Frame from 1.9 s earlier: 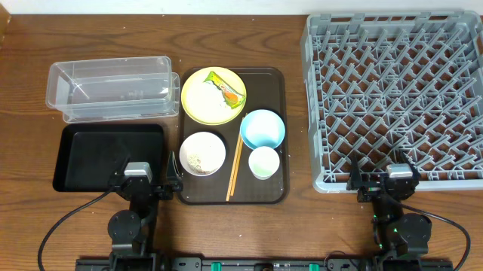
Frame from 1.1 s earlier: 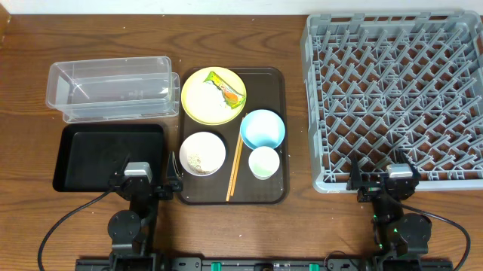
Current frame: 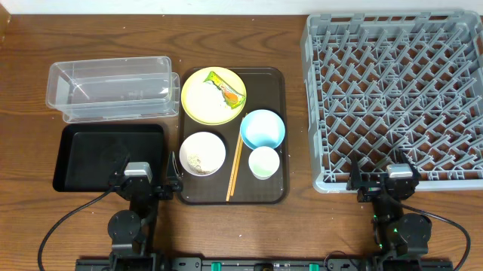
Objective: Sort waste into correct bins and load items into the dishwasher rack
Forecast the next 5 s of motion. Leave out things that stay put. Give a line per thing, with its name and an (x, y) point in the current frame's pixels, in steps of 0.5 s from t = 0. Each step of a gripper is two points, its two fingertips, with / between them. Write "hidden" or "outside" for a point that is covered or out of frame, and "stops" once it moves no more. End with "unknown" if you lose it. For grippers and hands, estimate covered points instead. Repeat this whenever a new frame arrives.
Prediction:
robot's left gripper: (132, 155)/(173, 154) (134, 157)/(174, 156) (136, 153)/(175, 150) (133, 143)/(173, 139) (136, 145)/(175, 141) (144, 107)/(183, 104) (184, 85)/(217, 82) (207, 101)/(231, 96) (218, 102)/(219, 102) (215, 97)/(216, 97) (202, 82)/(219, 78)
robot's right gripper: (354, 154)/(397, 152) (360, 153)/(403, 153) (365, 136)/(410, 135) (356, 134)/(398, 131) stops

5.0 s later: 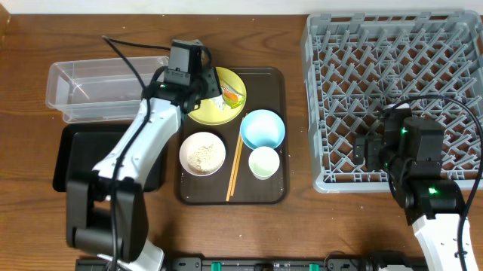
crumpled white napkin: (214, 94) (214, 94) hidden hidden hidden hidden (152, 93) stops
robot's left gripper: (202, 82)/(219, 78) (209, 97)/(222, 95) (211, 93)/(212, 93) (159, 69)/(161, 69) (163, 75)/(180, 68) (211, 97)/(227, 91) (222, 108)/(236, 100) (229, 108)/(236, 104) (233, 107)/(233, 107) (227, 98)/(227, 97) (209, 91)/(226, 84)

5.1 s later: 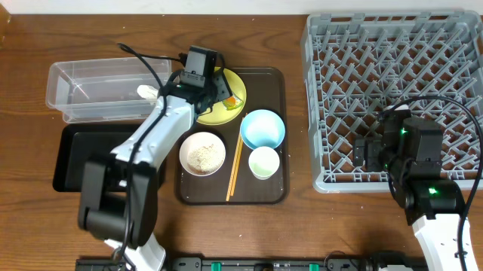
green and orange snack wrapper: (224, 91) (224, 95) (223, 98) (186, 91) (148, 84) (149, 86) stops
white bowl: (202, 154) (202, 154) (202, 154) (202, 154) (202, 154) (202, 154) (202, 153) (200, 153) (195, 152) (175, 146) (155, 140)
rice grains: (203, 158) (203, 158) (203, 158) (203, 158) (203, 158) (203, 158) (203, 158) (202, 158) (196, 157) (173, 155) (149, 153)
robot's left gripper: (210, 90)/(227, 83) (214, 94)/(230, 88) (222, 94)/(223, 94) (186, 63)/(187, 63) (128, 77)/(140, 68) (150, 94)/(166, 86) (208, 138)/(225, 136) (225, 153)/(227, 153) (223, 151)/(224, 151) (177, 133)/(177, 133) (146, 127)/(146, 127)

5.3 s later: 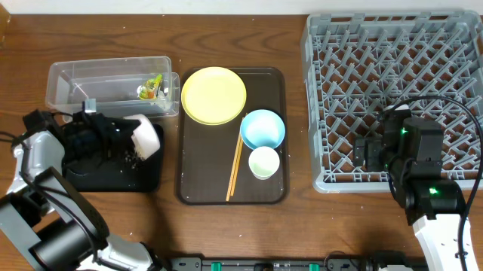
white bowl: (143, 136) (137, 126) (135, 124) (135, 124) (136, 129) (135, 124) (140, 123) (187, 138) (206, 150) (213, 151) (214, 151)
robot's left gripper: (138, 122)/(138, 122) (125, 114)/(124, 114) (124, 114)/(124, 113) (124, 114)/(124, 113) (126, 118)/(126, 118) (125, 115)/(124, 114) (132, 113)/(132, 112) (200, 127)/(201, 127) (224, 147)/(229, 148) (226, 140)/(241, 143) (245, 151)/(259, 157)

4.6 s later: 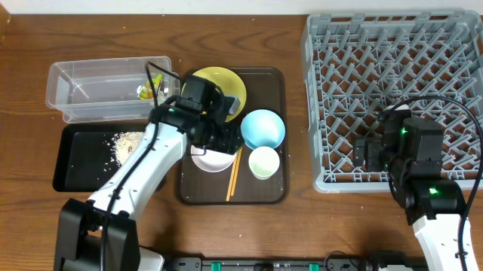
pale green-white cup: (264, 163) (263, 163) (257, 158) (251, 123) (263, 107) (268, 113) (272, 116) (271, 115) (283, 109) (331, 99) (385, 106)
robot's left gripper: (231, 140)/(246, 144) (244, 155)/(258, 161) (250, 163)/(251, 163) (239, 124)/(239, 124) (258, 114)/(258, 114) (264, 120)/(265, 120) (265, 120)/(265, 120) (264, 121)/(265, 119) (242, 118)/(248, 115) (187, 115)/(196, 112) (171, 115)/(182, 112)
robot's right gripper: (355, 138)/(397, 135) (355, 138)/(397, 135) (355, 140)/(396, 138) (343, 131)/(383, 127) (291, 136)/(309, 117) (276, 133)/(286, 107) (273, 131)/(279, 112) (273, 130)/(278, 114) (279, 120)/(289, 109) (321, 100)/(339, 98) (392, 115)/(414, 122)

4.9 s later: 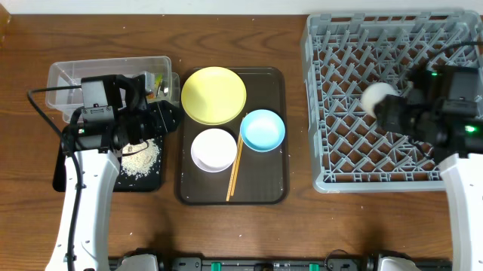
pale green-white cup: (380, 99) (409, 134) (406, 139) (404, 143) (404, 143) (404, 143) (404, 143) hidden hidden hidden hidden
light blue bowl: (263, 130) (263, 130) (263, 130) (263, 130) (263, 130) (263, 131) (279, 101) (309, 51) (323, 42) (338, 33) (339, 34)
robot's left gripper: (172, 115)/(183, 112) (170, 116)/(181, 113) (169, 117)/(182, 114) (157, 131)/(172, 126) (151, 134)/(167, 129) stops
robot's right gripper: (379, 109)/(401, 114) (404, 134)/(426, 142) (385, 133)/(424, 148) (345, 81)/(376, 82) (268, 113)/(293, 105) (279, 128)/(284, 127) (289, 113)/(289, 113) (365, 25)/(365, 25) (384, 3)/(384, 3) (368, 19)/(368, 19) (359, 32)/(359, 32)

